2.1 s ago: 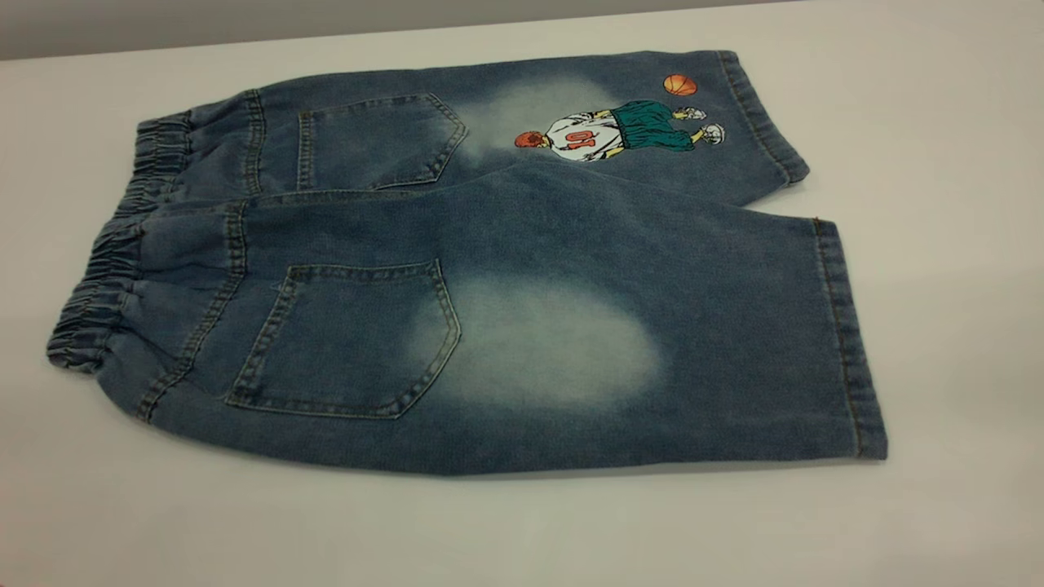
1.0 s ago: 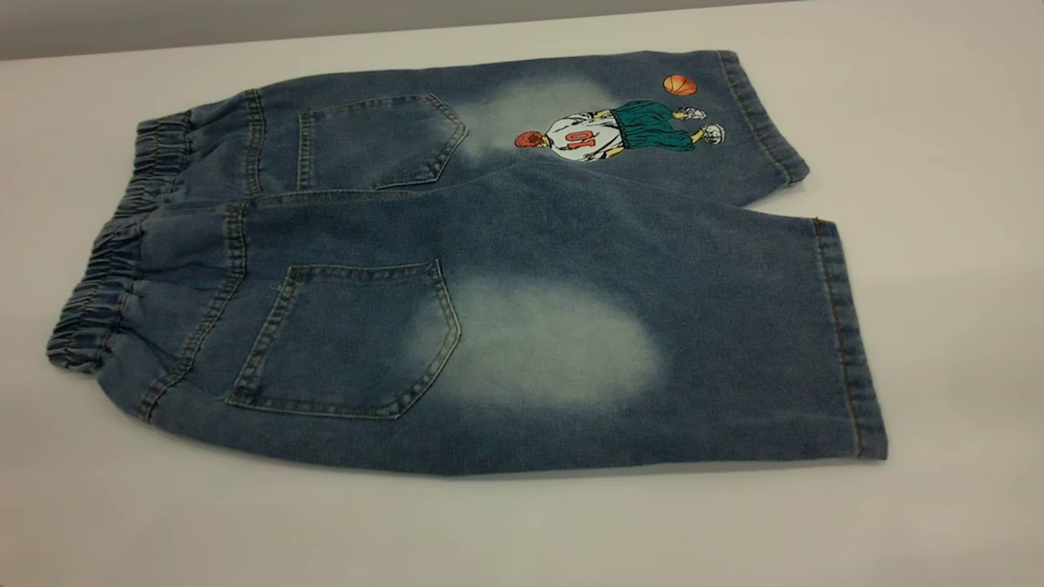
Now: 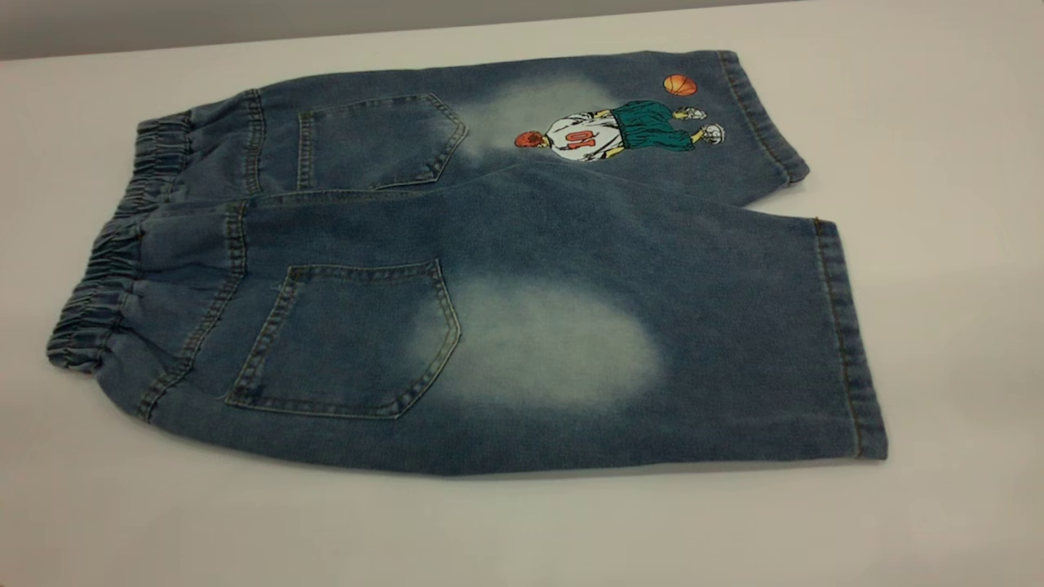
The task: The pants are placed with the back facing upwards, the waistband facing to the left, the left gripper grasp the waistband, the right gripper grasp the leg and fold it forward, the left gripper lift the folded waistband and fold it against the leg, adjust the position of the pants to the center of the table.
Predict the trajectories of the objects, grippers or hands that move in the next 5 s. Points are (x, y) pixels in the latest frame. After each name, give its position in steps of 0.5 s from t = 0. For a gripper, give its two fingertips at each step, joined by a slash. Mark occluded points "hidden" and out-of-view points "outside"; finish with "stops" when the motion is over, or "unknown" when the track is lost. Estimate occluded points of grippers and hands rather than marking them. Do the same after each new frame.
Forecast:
blue denim pants: (480, 271) (480, 271) (480, 271) (480, 271) (480, 271) (480, 271) (480, 271) (481, 271) (503, 268) (530, 266) (547, 264)
left gripper: outside outside outside outside outside (40, 283)/(5, 315) (93, 310)/(27, 341) (119, 334)/(61, 360) (153, 319)/(112, 339) (192, 293)/(166, 309) (220, 277)/(204, 290)

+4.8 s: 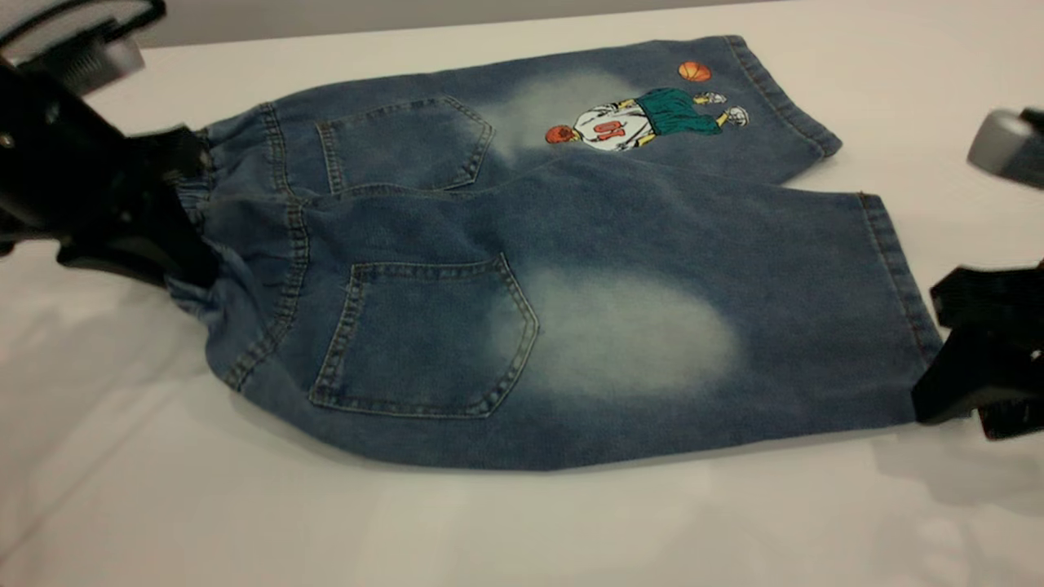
blue denim pants: (546, 264) (548, 265) (549, 266) (551, 269) (553, 274) (554, 279) (553, 278) (552, 275) (504, 241) (419, 182) (369, 176)
left gripper: (215, 277)/(199, 290) (228, 277)/(211, 290) (240, 277)/(224, 290) (236, 280)/(220, 293) (220, 285)/(205, 297) (205, 289)/(191, 301) (210, 256)/(199, 269) (221, 213)/(213, 228) (193, 165)/(185, 184) (136, 113)/(126, 136) (40, 126)/(31, 158)
right gripper: (920, 413)/(985, 430) (881, 396)/(953, 415) (843, 379)/(920, 399) (852, 370)/(917, 389) (893, 366)/(934, 384) (935, 363)/(951, 378) outside outside outside outside (608, 41)/(623, 51)

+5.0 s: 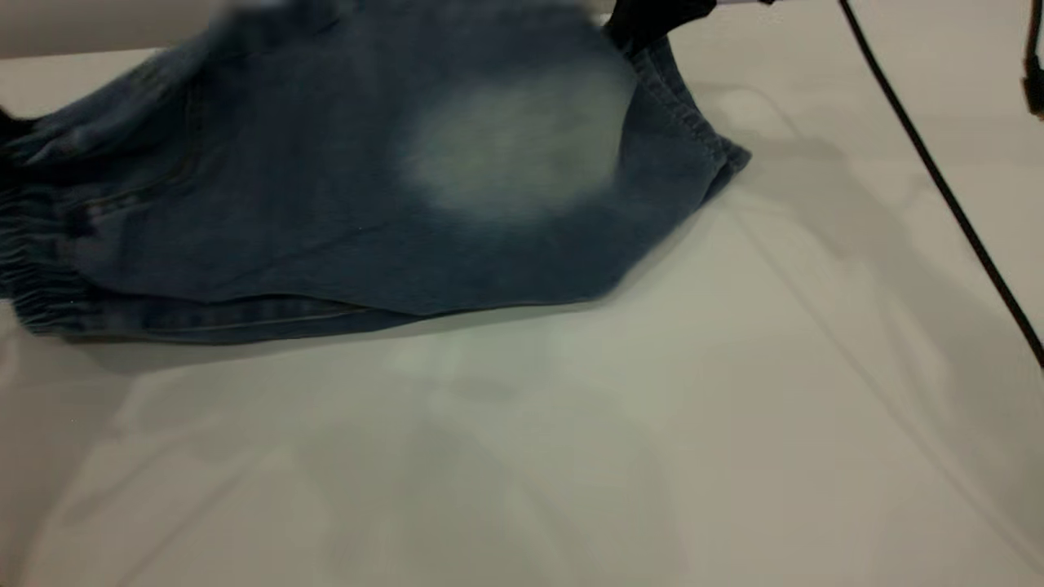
blue denim pants: (365, 176) (375, 232) (368, 238) (365, 241) (364, 241) (364, 241) (364, 241) (366, 241) (372, 239) (375, 228) (373, 208)
left gripper: (33, 127)/(23, 160) (27, 254)/(15, 277) (38, 210)/(15, 242) (24, 223)/(4, 254) outside outside outside (31, 286)/(10, 321) (65, 299)/(45, 324) (72, 259)/(55, 279) (55, 170)/(41, 188)
right gripper: (608, 41)/(623, 51) (608, 72)/(624, 83) (593, 78)/(636, 85) (506, 99)/(574, 112) (439, 129)/(518, 145) (421, 142)/(501, 157) (421, 144)/(501, 159) (421, 147)/(502, 163) (421, 147)/(502, 163) (399, 161)/(481, 174) (358, 188)/(440, 194)

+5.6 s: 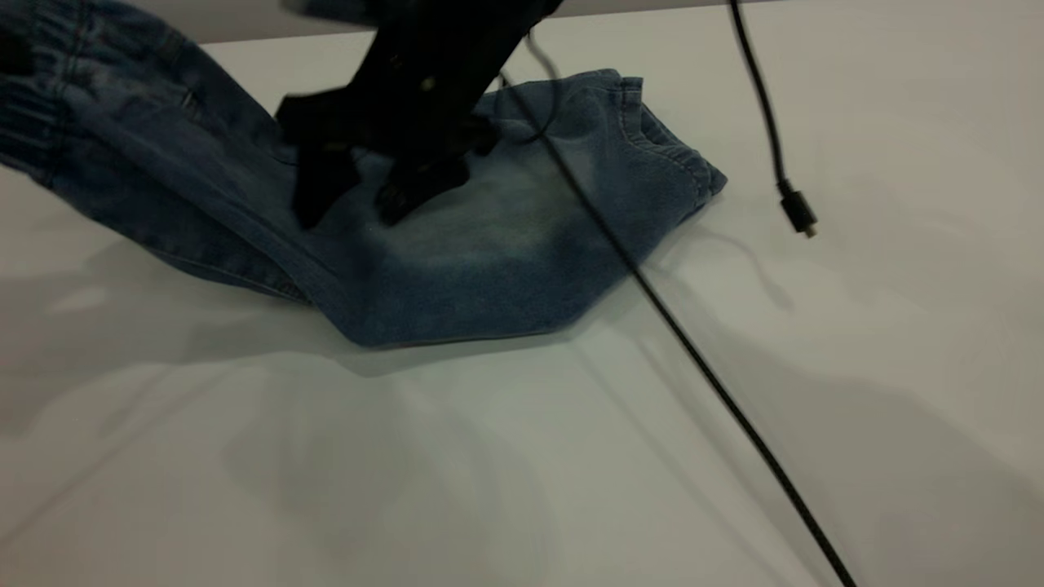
blue denim pants: (372, 183) (379, 188) (385, 192) (423, 212) (442, 215) (463, 215) (500, 210) (538, 205) (551, 206) (555, 210) (555, 217)
right gripper: (305, 223)/(387, 220) (394, 215)/(467, 201) (483, 207)/(548, 181) (425, 216)/(497, 195) (434, 109)/(507, 90) outside outside outside outside outside (557, 208)/(614, 165)

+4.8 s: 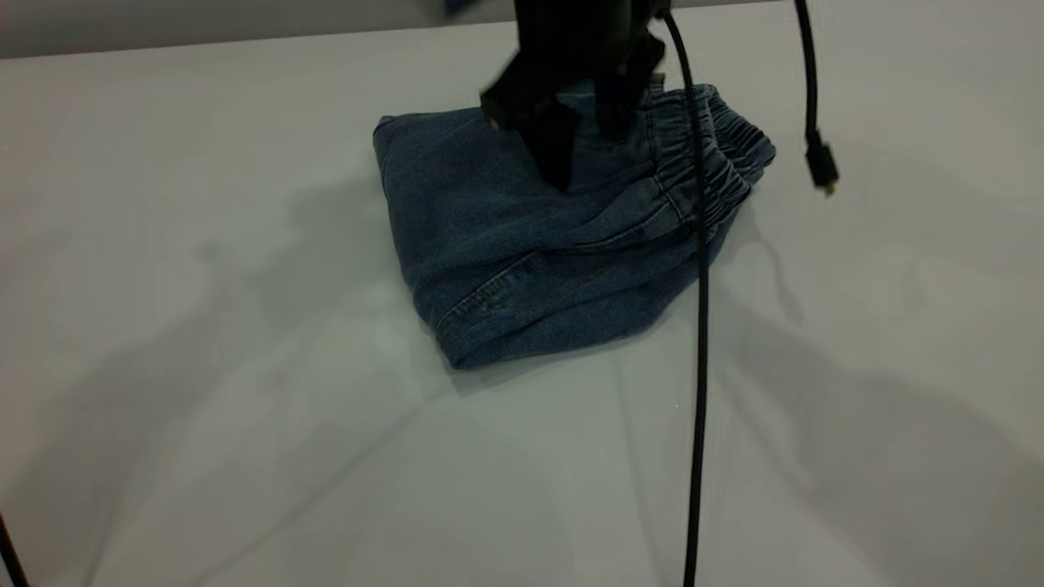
blue denim pants: (558, 212) (548, 226) (532, 237) (519, 238) stops
right gripper: (559, 187)/(615, 139) (546, 241)/(610, 209) (511, 245)/(589, 227) (481, 236)/(566, 240) outside outside outside outside outside outside outside

